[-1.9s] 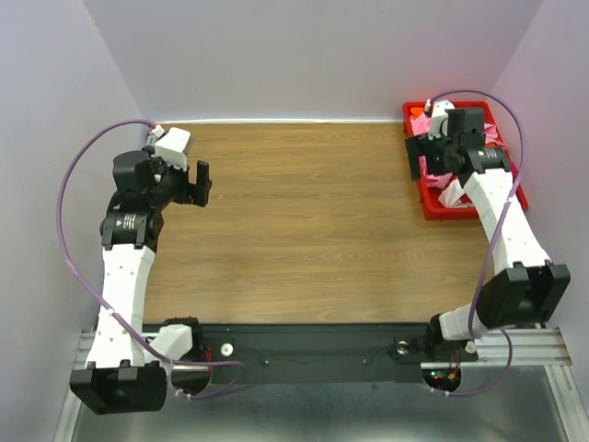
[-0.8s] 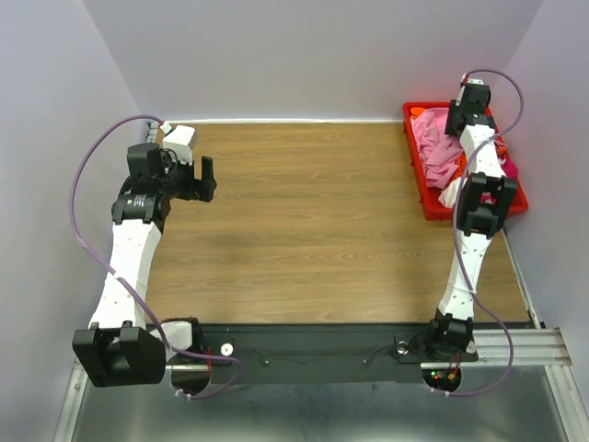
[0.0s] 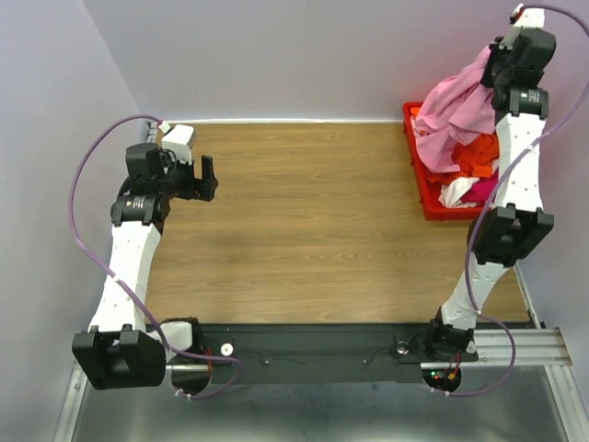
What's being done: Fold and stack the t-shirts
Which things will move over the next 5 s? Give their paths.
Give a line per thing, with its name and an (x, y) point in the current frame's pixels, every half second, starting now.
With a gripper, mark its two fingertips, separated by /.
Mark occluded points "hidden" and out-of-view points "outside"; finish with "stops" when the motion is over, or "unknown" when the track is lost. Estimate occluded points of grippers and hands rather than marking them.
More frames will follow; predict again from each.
pink t-shirt: (455, 111) (417, 103) (305, 210) (280, 245) (280, 245) (275, 236) (273, 215) (283, 212) (283, 212) (286, 214) (289, 223)
robot's left gripper: (187, 175)/(217, 182) (189, 166)/(219, 173) (196, 163)/(223, 172) (204, 203)/(226, 213) (208, 232)/(227, 243) (209, 234)/(209, 234) (196, 168)/(198, 169) (186, 166)/(205, 173) (197, 201)/(214, 206) (199, 207)/(215, 212) (194, 228)/(205, 235)
robot's right gripper: (490, 64)/(493, 64) (461, 23)/(465, 22) (320, 144)/(337, 130) (348, 223)/(366, 213) (353, 245)/(368, 238) (359, 238)/(360, 237) (369, 249)/(369, 249) (344, 224)/(359, 212) (349, 185)/(362, 180) (350, 187)/(357, 184) (370, 224)/(378, 220)

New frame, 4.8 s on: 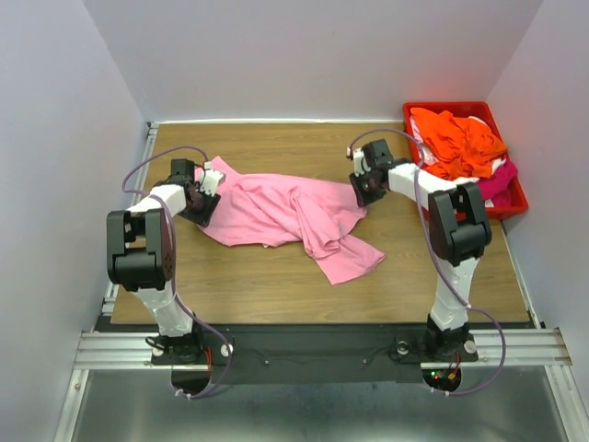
pink t-shirt: (289, 217) (288, 229) (288, 229) (288, 229) (288, 229) (288, 229) (288, 229) (288, 226) (287, 215) (292, 160) (297, 136)
robot's left gripper: (196, 219)/(207, 225) (193, 208)/(211, 219) (184, 187)/(203, 195) (173, 190)/(193, 194) (171, 183)/(187, 185) (174, 189)/(187, 190) (177, 187)/(186, 188) (187, 186)/(190, 186) (188, 176)/(188, 176) (159, 92)/(159, 92) (135, 66)/(135, 66)
robot's right gripper: (362, 206)/(366, 204) (369, 206)/(388, 197) (371, 213)/(383, 208) (375, 209)/(377, 208) (375, 207)/(375, 207) (375, 207)/(375, 207) (376, 207)/(376, 207) (376, 207)/(376, 207) (380, 182)/(380, 182) (413, 94)/(413, 94) (449, 57)/(449, 57)

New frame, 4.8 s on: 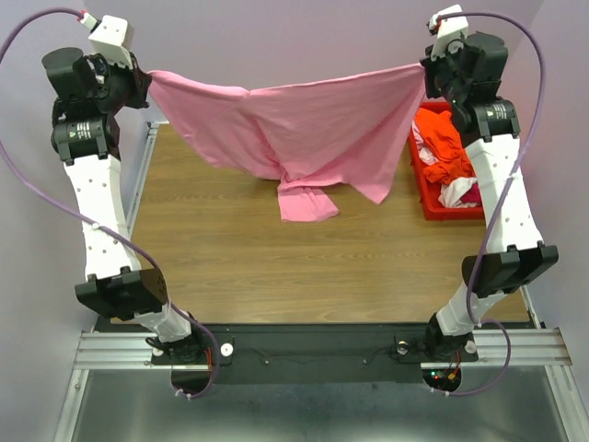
pink t-shirt: (298, 131) (296, 143) (295, 149) (293, 125) (302, 176) (310, 252) (313, 280) (300, 259) (291, 246) (290, 245) (288, 241)
robot's left gripper: (148, 75)/(148, 75) (112, 67)/(112, 67) (115, 43)/(115, 43) (102, 41)/(102, 41) (19, 149)/(19, 149) (107, 132)/(107, 132) (178, 207)/(178, 207) (177, 186)/(177, 186) (166, 158)/(182, 160) (178, 197)/(189, 199) (182, 213)/(189, 214)
robot's right gripper: (433, 66)/(433, 66) (486, 43)/(486, 43) (439, 38)/(439, 38) (462, 25)/(462, 25) outside (483, 87)/(483, 87) (394, 165)/(394, 165) (376, 160)/(376, 160) (365, 158)/(386, 148) (372, 181)/(382, 175) (375, 213)/(383, 209)

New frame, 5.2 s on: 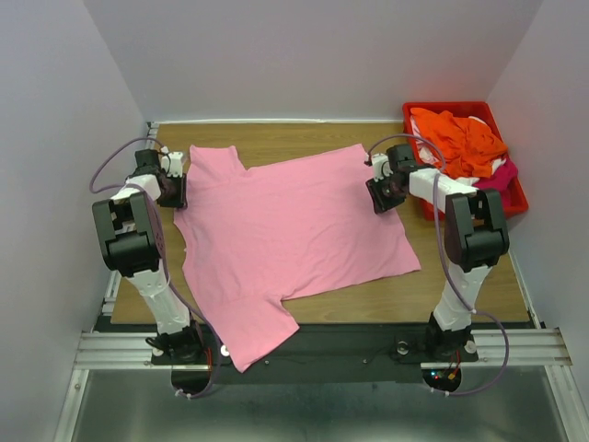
robot's left gripper: (180, 205)/(186, 206) (178, 210)/(185, 211) (181, 191)/(192, 194) (191, 212)/(202, 217) (194, 218)/(204, 224) (193, 217)/(203, 223) (191, 152)/(205, 156) (196, 146)/(210, 146) (197, 144)/(211, 143) (204, 148)/(212, 148) (210, 143)/(210, 143)
robot's right gripper: (376, 212)/(383, 208) (382, 231)/(389, 227) (374, 202)/(389, 194) (396, 249)/(399, 247) (405, 283)/(406, 281) (389, 266)/(394, 256) (380, 168)/(391, 164) (375, 159)/(386, 157) (372, 162)/(381, 160) (371, 162)/(379, 161) (373, 160)/(373, 160)

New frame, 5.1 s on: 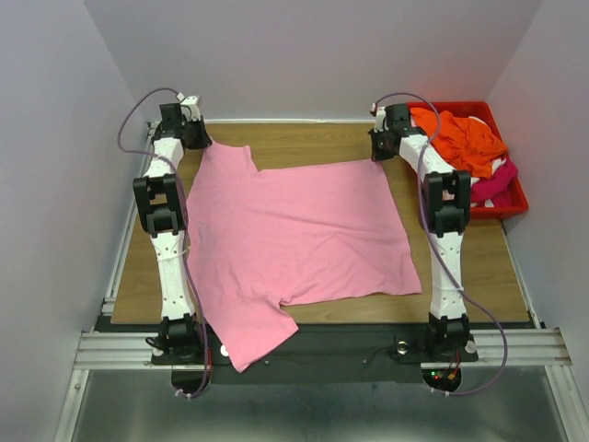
pink t-shirt: (291, 244) (293, 239) (294, 238) (297, 241) (297, 245) (298, 252) stops
robot's left gripper: (210, 142)/(210, 142) (209, 127)/(209, 127) (207, 136)/(207, 136) (204, 146)/(204, 146) (203, 176)/(203, 176) (203, 194)/(203, 194) (203, 213)/(203, 213) (203, 229)/(209, 232) (207, 210)/(216, 217) (229, 207)/(238, 214) (240, 214)/(240, 214)
robot's right gripper: (373, 159)/(373, 159) (377, 150)/(377, 150) (384, 145)/(384, 145) (389, 157)/(389, 157) (391, 156)/(391, 156) (394, 171)/(394, 171) (395, 189)/(395, 189) (391, 202)/(402, 195) (394, 184)/(400, 181) (394, 198)/(399, 195) (395, 198)/(400, 196)

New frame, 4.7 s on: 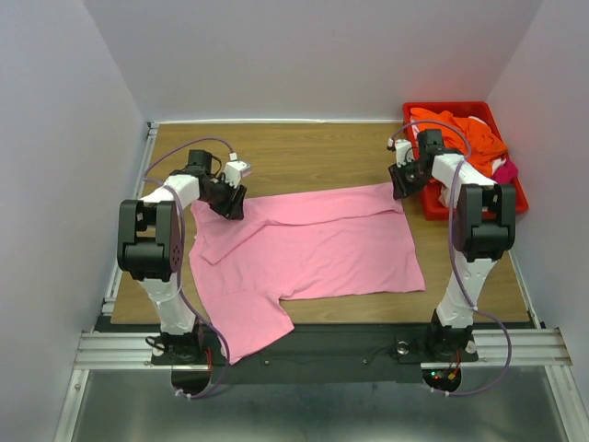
pink t-shirt: (298, 257) (298, 257) (298, 257) (298, 257) (298, 257) (298, 257) (298, 257) (298, 257) (297, 257) (289, 241) (285, 225)
robot's left gripper: (234, 210)/(243, 217) (242, 216)/(242, 216) (257, 248)/(259, 254) (243, 229)/(248, 239) (254, 232)/(260, 243) (256, 247)/(258, 249) (265, 252)/(265, 252) (268, 247)/(273, 254) (215, 205)/(220, 207) (202, 196)/(206, 196) (197, 168)/(206, 169)
robot's right gripper: (394, 198)/(400, 195) (395, 199)/(400, 197) (395, 197)/(401, 194) (395, 187)/(401, 184) (395, 188)/(400, 186) (394, 191)/(399, 188) (394, 191)/(399, 188) (393, 191)/(398, 188) (383, 191)/(387, 189) (382, 186)/(385, 185) (373, 169)/(382, 166)

